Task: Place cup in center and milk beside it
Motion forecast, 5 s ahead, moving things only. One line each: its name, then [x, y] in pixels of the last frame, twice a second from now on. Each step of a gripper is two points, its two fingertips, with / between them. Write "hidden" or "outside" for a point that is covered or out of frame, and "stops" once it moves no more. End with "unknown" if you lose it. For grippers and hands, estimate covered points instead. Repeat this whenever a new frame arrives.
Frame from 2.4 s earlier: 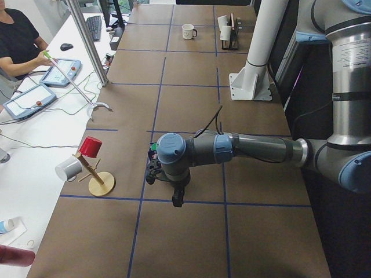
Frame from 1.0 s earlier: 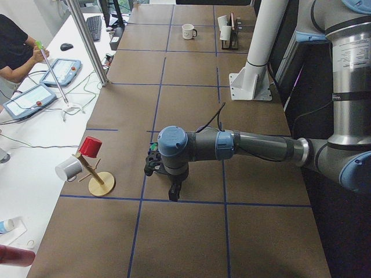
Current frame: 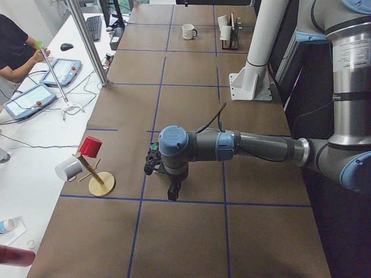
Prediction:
white mug with dark handle: [189, 31] [189, 31] [189, 31] [189, 33] [188, 35] [185, 48] [181, 63] [178, 74] stops
robot's left gripper: [176, 197]/[182, 176] [176, 195]/[182, 175] [176, 194]/[182, 173] [177, 194]/[183, 173] [177, 194]/[183, 173] [177, 194]/[183, 173] [177, 195]/[183, 174] [177, 194]/[183, 173] [174, 187]/[181, 166] [168, 158]/[173, 140] [158, 151]/[162, 135]
robot's right gripper: [186, 8]/[185, 4] [186, 20]/[185, 16] [187, 25]/[187, 22] [188, 27]/[188, 25] [187, 28]/[186, 28] [183, 48]/[183, 47] [178, 63]/[178, 63] [177, 69]/[177, 68] [175, 66]/[176, 62] [178, 46]/[179, 42] [181, 41]/[182, 37]

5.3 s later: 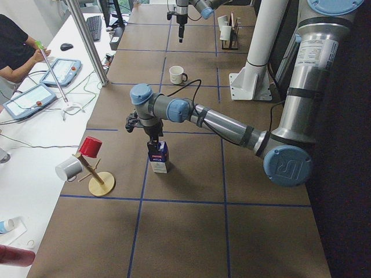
blue and white milk carton: [159, 158] [159, 158] [160, 151] [162, 133] [165, 114] [170, 97] [174, 79] stops
robot's left gripper: [157, 153]/[162, 137] [157, 158]/[161, 143] [157, 158]/[160, 145] [157, 138]/[159, 131] [172, 96]/[173, 91] [172, 79]/[173, 74] [176, 74]/[176, 70] [176, 73]/[176, 69] [176, 74]/[176, 68] [177, 69]/[177, 59] [176, 83]/[179, 71]
robot's right gripper: [181, 42]/[182, 37] [181, 42]/[182, 38] [181, 43]/[182, 39] [181, 44]/[182, 39] [181, 41]/[182, 36] [182, 39]/[182, 35] [182, 39]/[182, 34] [182, 39]/[182, 35] [182, 39]/[182, 35] [182, 39]/[182, 35] [180, 34]/[180, 29]

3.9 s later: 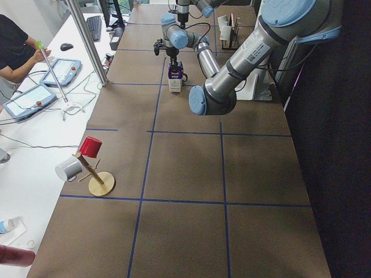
robot's left gripper: [176, 73]/[176, 69] [176, 70]/[176, 60] [176, 79]/[178, 67] [174, 106]/[179, 95] [171, 136]/[179, 123] [169, 155]/[178, 138] [173, 161]/[181, 143] [174, 161]/[182, 144] [175, 164]/[182, 147] [174, 174]/[181, 155] [173, 180]/[180, 161]
robot's right gripper: [182, 39]/[182, 35] [182, 40]/[182, 35] [181, 36]/[181, 31] [180, 22]/[180, 17] [186, 11]/[184, 7] [187, 8]/[184, 3] stops

